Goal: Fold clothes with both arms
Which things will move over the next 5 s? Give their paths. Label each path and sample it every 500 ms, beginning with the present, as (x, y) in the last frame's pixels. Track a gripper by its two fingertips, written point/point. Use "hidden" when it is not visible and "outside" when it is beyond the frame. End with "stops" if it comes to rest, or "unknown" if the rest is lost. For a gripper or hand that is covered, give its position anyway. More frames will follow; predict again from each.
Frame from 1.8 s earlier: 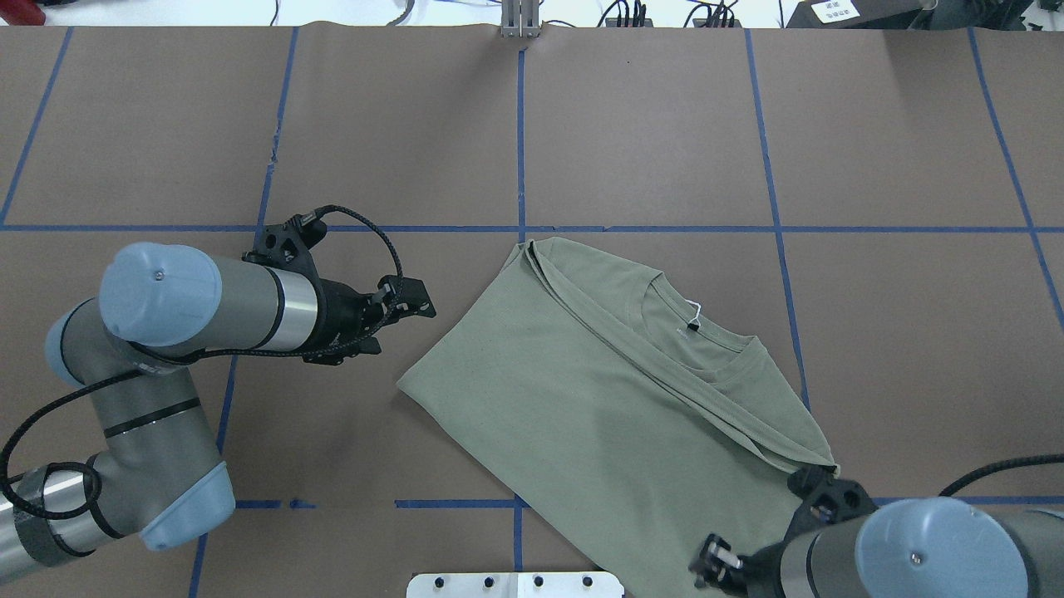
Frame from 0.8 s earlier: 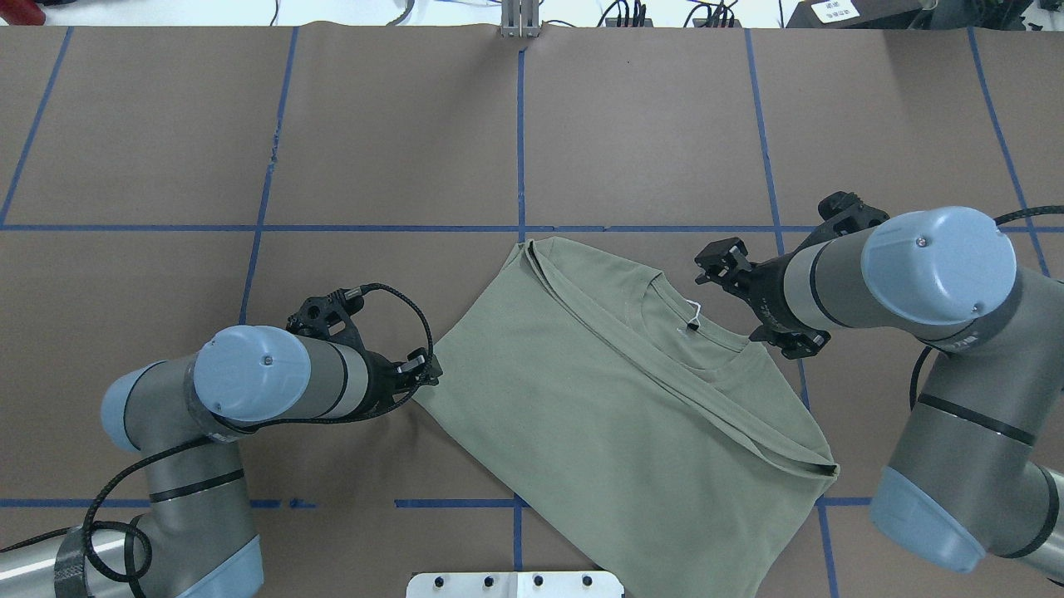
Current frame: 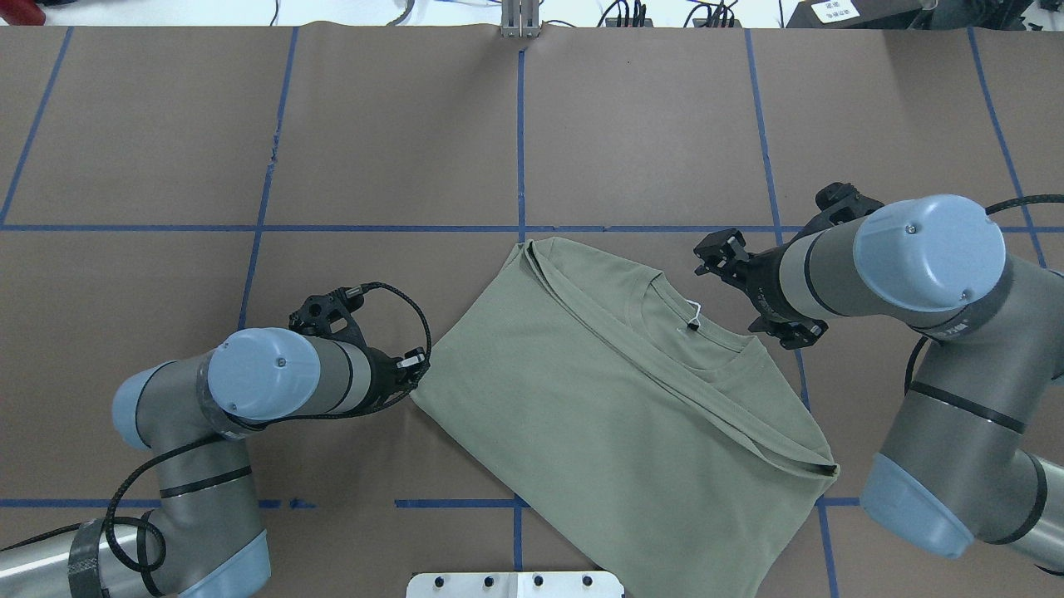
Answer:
olive green T-shirt: (625, 415) (596, 391) (564, 346) (531, 298) (512, 271) stops
robot's left gripper: (405, 384)/(418, 377) (387, 303)/(389, 302) (403, 139)/(405, 138) (420, 84)/(426, 80) (405, 107)/(437, 87) (364, 144)/(396, 124) (357, 148)/(388, 128) (355, 145)/(387, 125) stops
robot's right gripper: (702, 271)/(750, 323) (703, 267)/(751, 319) (679, 250)/(724, 301) (674, 245)/(717, 296) (625, 293)/(682, 330) (557, 366)/(621, 374) (552, 377)/(614, 373) (649, 372)/(710, 359) (688, 372)/(751, 358) (600, 333)/(664, 337) (581, 343)/(632, 380)

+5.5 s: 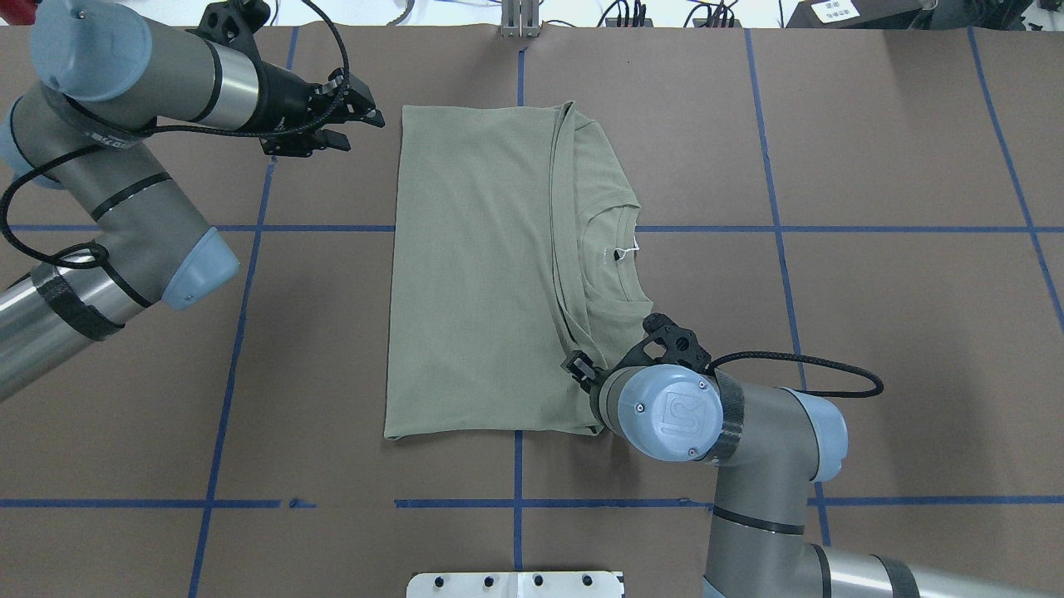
robot's left gripper: (350, 142)/(381, 120) (350, 142)/(381, 120) (351, 141)/(383, 119) (351, 142)/(382, 119) (350, 142)/(382, 120) (352, 146)/(383, 122) (372, 229)/(401, 201) (392, 383)/(424, 357) (397, 451)/(430, 426) (391, 450)/(424, 426) (398, 447)/(420, 431)
robot's right gripper: (579, 374)/(623, 414) (588, 384)/(625, 416) (590, 388)/(623, 416) (593, 391)/(615, 412) (609, 405)/(612, 408) (609, 403)/(612, 406) (615, 406)/(617, 408) (617, 414)/(620, 416) stops

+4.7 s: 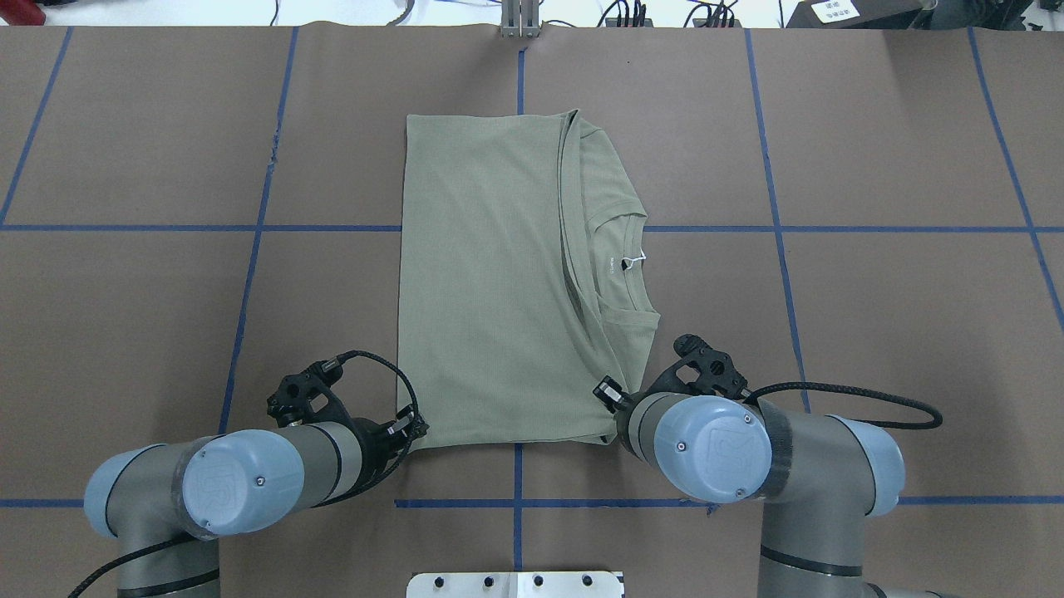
olive green T-shirt: (517, 279) (517, 279) (522, 293) (527, 296) (527, 271) (525, 261) stops
robot's left gripper: (392, 448)/(423, 426) (406, 443)/(414, 437) (407, 429)/(409, 428) (406, 411)/(408, 409) (414, 246)/(416, 245) (403, 182)/(404, 181) (398, 180)/(400, 179) (354, 142)/(383, 126) (285, 125)/(318, 120) (225, 117)/(258, 120) (193, 100)/(226, 104)
robot's right gripper: (622, 414)/(624, 416) (622, 414)/(624, 416) (625, 420)/(628, 422) (650, 408)/(653, 411) (635, 253)/(638, 256) (607, 193)/(609, 195) (592, 174)/(598, 179) (619, 127)/(661, 148) (731, 99)/(786, 116) (695, 137)/(725, 149) (587, 210)/(587, 210)

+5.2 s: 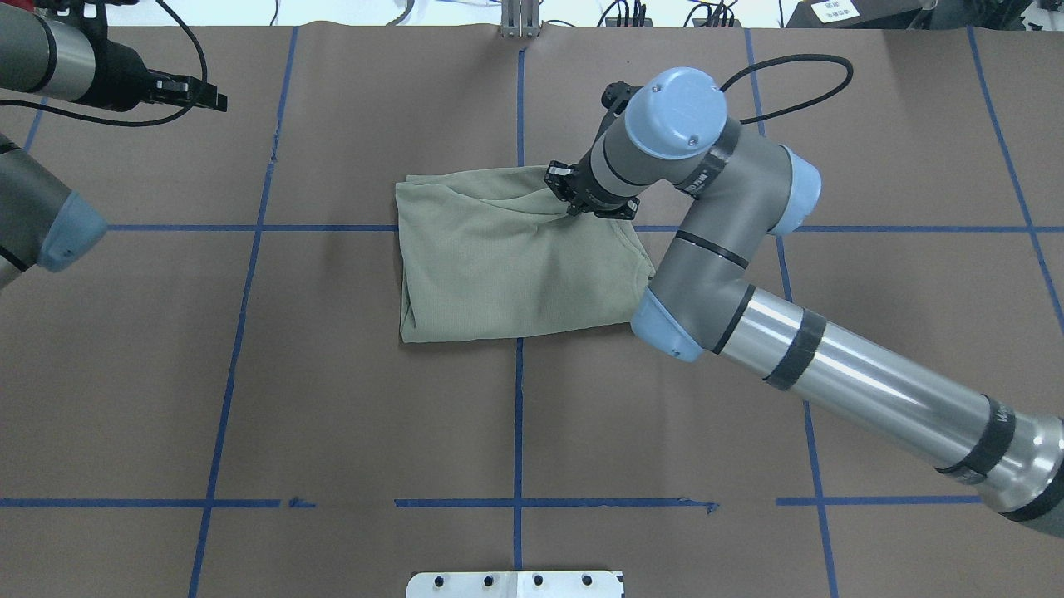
robot's left gripper: (192, 100)/(225, 105) (192, 102)/(226, 106) (191, 103)/(225, 106) (187, 109)/(219, 112) (130, 119)/(160, 122) (4, 108)/(38, 118) outside outside outside outside outside
robot's right gripper: (564, 208)/(564, 208) (557, 205)/(557, 205) (587, 157)/(587, 157) (666, 98)/(666, 98) (820, 123)/(820, 123) (1011, 145)/(1011, 145) outside (1056, 191)/outside (1059, 198)/outside outside outside

